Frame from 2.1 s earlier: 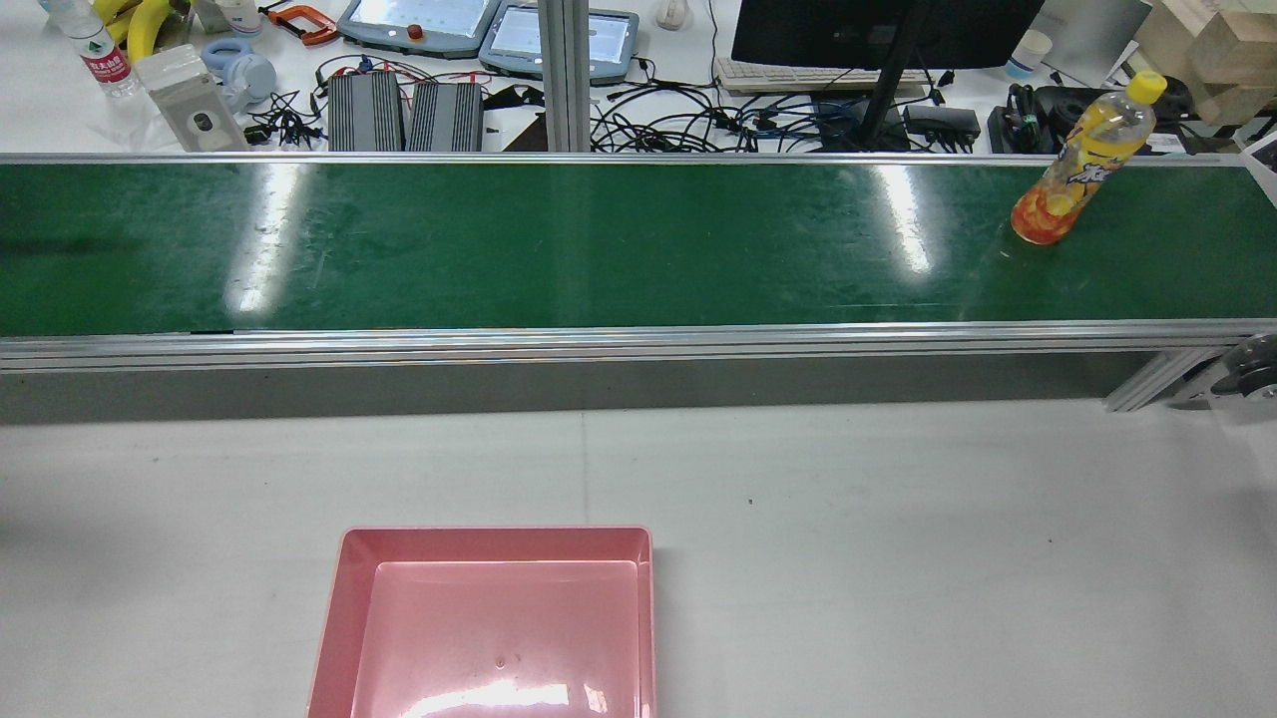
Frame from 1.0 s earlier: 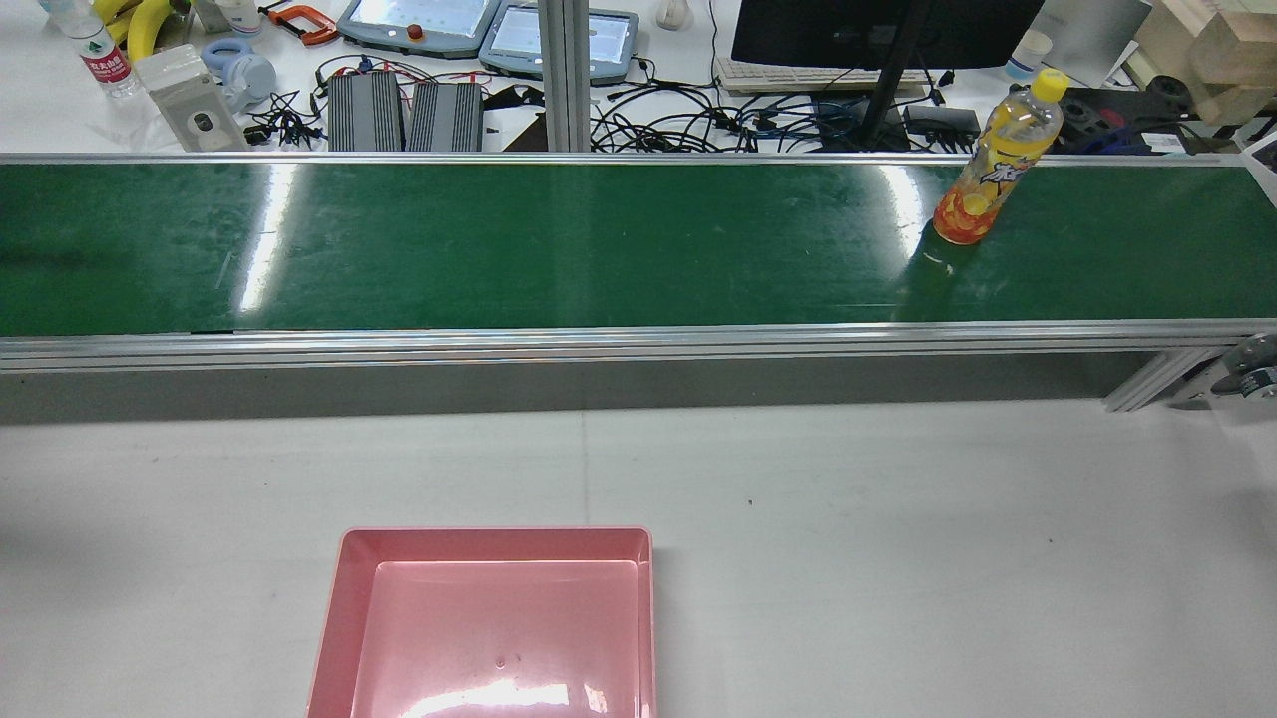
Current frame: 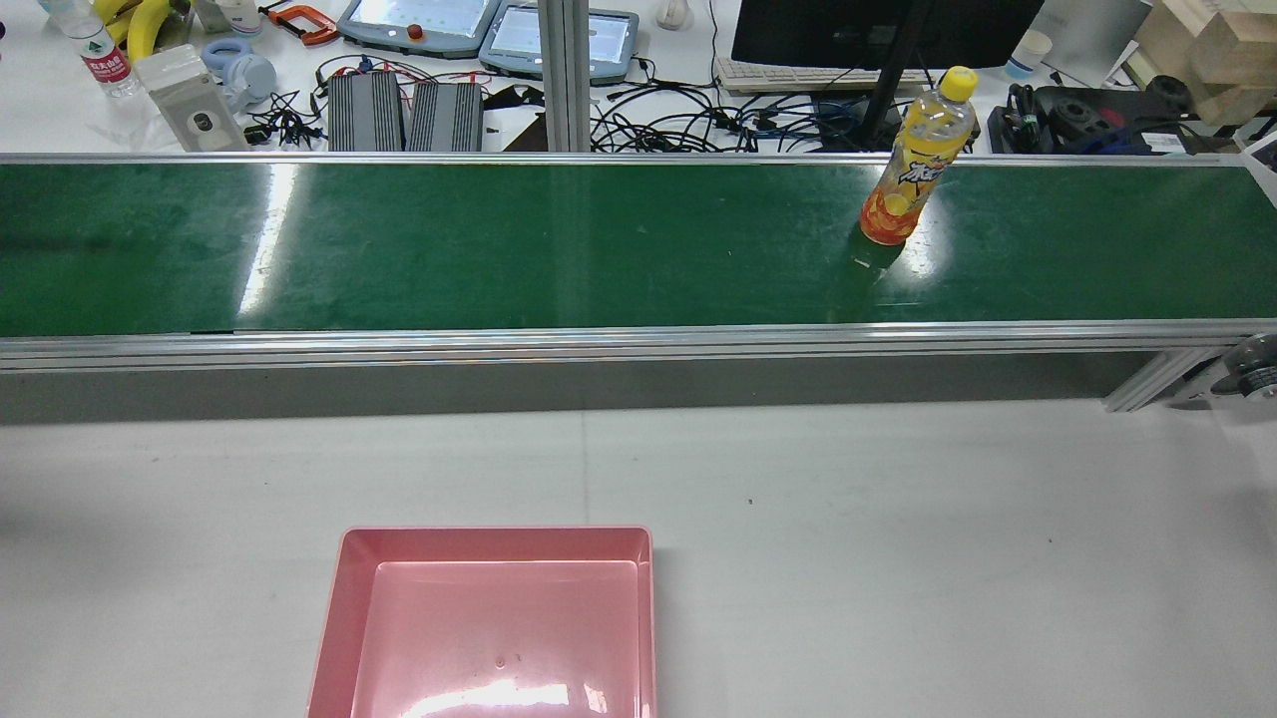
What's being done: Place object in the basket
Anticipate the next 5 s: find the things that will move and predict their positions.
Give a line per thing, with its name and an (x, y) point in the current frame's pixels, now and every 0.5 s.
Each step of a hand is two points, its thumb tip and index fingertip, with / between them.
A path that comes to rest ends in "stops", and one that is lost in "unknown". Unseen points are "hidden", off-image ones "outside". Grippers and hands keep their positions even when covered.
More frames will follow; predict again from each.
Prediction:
yellow-capped orange drink bottle: (918, 158) (874, 157) (831, 156) (794, 156) (751, 156) (709, 156) (668, 156) (628, 156) (586, 156) (541, 154) (498, 154)
five-fingered robot hand: outside outside outside outside (0, 128)/(8, 10) (0, 126)/(13, 6) (5, 126)/(19, 4) (19, 126)/(30, 2) (111, 136)/(121, 0) (164, 116)/(172, 0) (182, 120)/(183, 1)

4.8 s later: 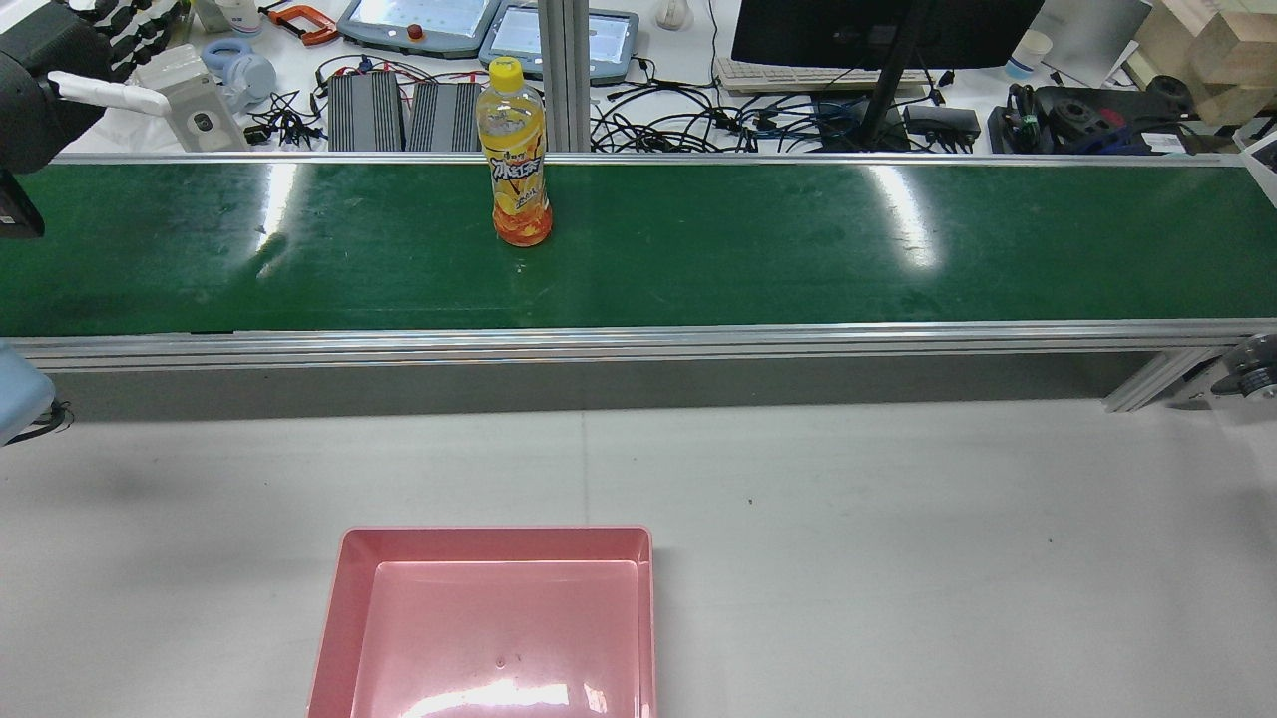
yellow-capped orange drink bottle: (513, 154) (471, 154) (427, 154) (384, 154) (339, 153) (292, 151) (245, 150) (201, 149) (228, 162) (244, 251) (345, 405)
five-fingered robot hand: (166, 106)/(166, 0) (214, 148)/(216, 4) (244, 172)/(250, 33) (274, 196)/(285, 61) (298, 215)/(308, 90) (291, 207)/(298, 109) (248, 172)/(272, 100) (208, 139)/(247, 91) (233, 157)/(286, 116) (240, 264)/(303, 227) (344, 434)/(413, 380)

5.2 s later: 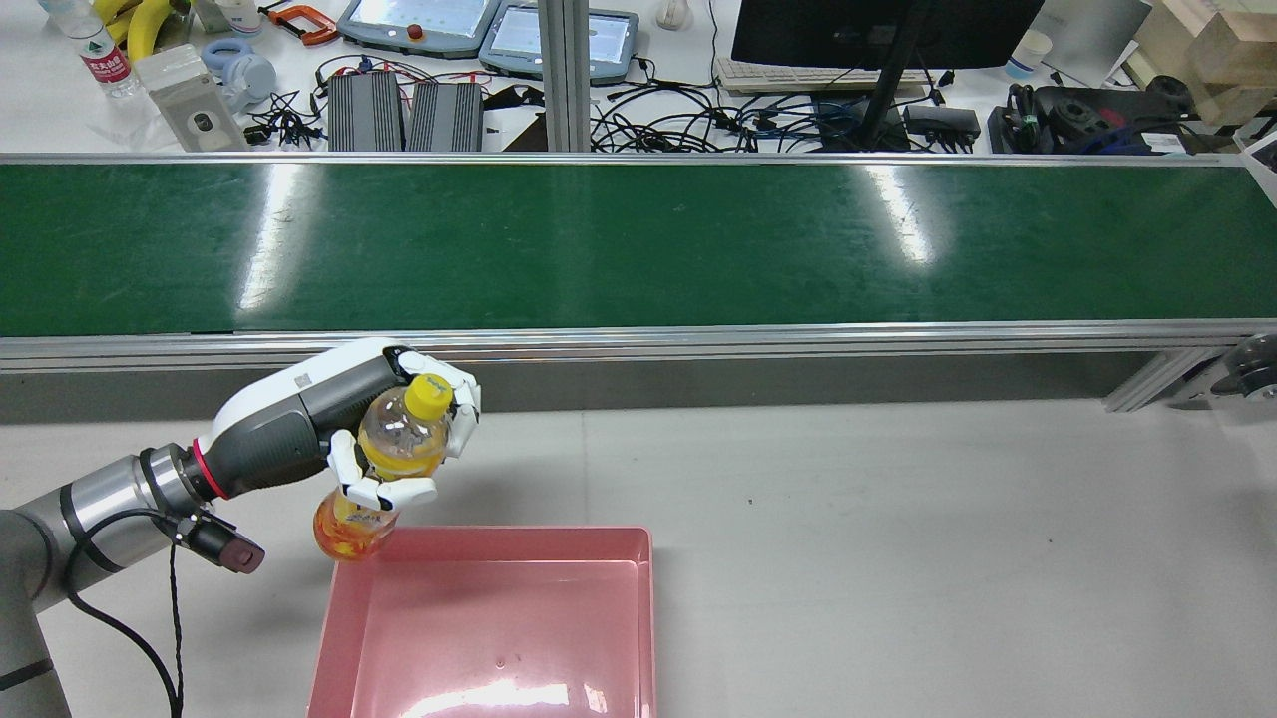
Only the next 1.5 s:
yellow-capped orange drink bottle: (385, 467) (437, 559) (462, 629) (487, 700)
five-fingered robot hand: (385, 503)/(457, 441) (475, 613)/(507, 541) (481, 671)/(568, 527) (488, 710)/(637, 487)

